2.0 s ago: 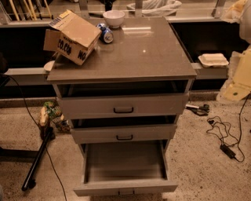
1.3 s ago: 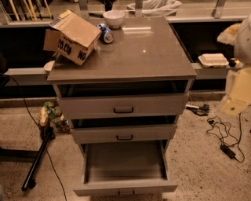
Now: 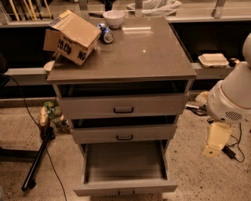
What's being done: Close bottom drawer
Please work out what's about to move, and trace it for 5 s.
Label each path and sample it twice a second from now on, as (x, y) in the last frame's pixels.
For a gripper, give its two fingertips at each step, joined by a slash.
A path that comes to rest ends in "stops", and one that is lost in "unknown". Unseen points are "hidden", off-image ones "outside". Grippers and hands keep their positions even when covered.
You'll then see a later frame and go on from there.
robot gripper with yellow fingers: (196, 99)/(206, 155) (189, 114)/(192, 167) (182, 129)/(181, 177) (176, 141)/(172, 186) (174, 143)/(170, 188) (167, 149)/(166, 191) (159, 155)/(161, 194) (156, 160)/(158, 196) (154, 163)/(157, 194) (152, 178)/(155, 191) (152, 185)/(154, 190)

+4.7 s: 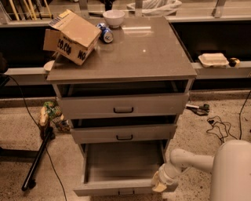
gray drawer with black handle: (125, 167) (125, 167) (125, 167) (125, 167) (125, 167) (125, 167) (125, 165) (125, 163) (125, 159) (125, 156) (125, 153)
robot gripper with yellow fingers: (152, 183)/(154, 190) (152, 186)/(154, 190) (152, 192)/(154, 195) (152, 197)/(154, 199) (153, 198)/(155, 199) (153, 195)/(155, 199) (153, 191)/(157, 199) (153, 185)/(160, 199) (154, 178)/(162, 199) (151, 174)/(156, 193) (149, 170)/(150, 186)

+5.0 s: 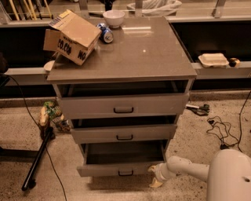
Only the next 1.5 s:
gray drawer with black handle: (125, 153) (124, 150) (124, 146) (124, 144)
robot gripper with yellow fingers: (149, 170)/(150, 186) (148, 163)/(150, 183) (147, 157)/(149, 180) (146, 153)/(149, 177)

